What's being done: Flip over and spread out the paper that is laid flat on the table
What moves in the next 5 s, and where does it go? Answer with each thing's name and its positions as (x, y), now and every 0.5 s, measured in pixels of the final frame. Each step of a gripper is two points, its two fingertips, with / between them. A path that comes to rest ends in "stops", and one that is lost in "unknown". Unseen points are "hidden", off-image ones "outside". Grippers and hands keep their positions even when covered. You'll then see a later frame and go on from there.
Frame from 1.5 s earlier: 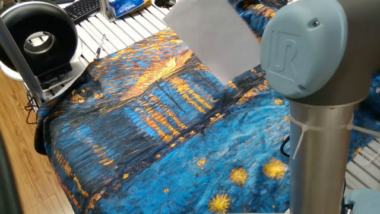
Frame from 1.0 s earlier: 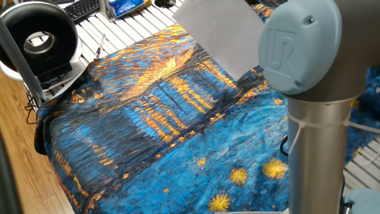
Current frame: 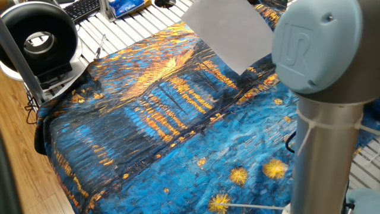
white paper sheet: (230, 27) (229, 30) (227, 33) (226, 26) (227, 20) (222, 21) (209, 29) (204, 37) (203, 44) (203, 53) (202, 59)
gripper: outside outside outside outside outside outside (189, 1)/(189, 1) (183, 13)/(183, 13) (181, 21)/(182, 21) (175, 29)/(175, 29) (170, 35)/(170, 35)

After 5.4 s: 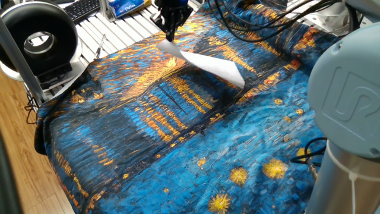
white paper sheet: (202, 63) (200, 67) (199, 68) (198, 70) (198, 71) (198, 72) (193, 74) (189, 76) stops
gripper: (168, 39)/(168, 38) (166, 43)/(166, 43) (165, 45)/(166, 45) (162, 48)/(168, 45) (158, 52)/(170, 45) (156, 53)/(170, 45) (158, 52)/(172, 44) (166, 44)/(170, 41) (175, 30)/(175, 30) (181, 18)/(181, 18) (185, 10)/(185, 10)

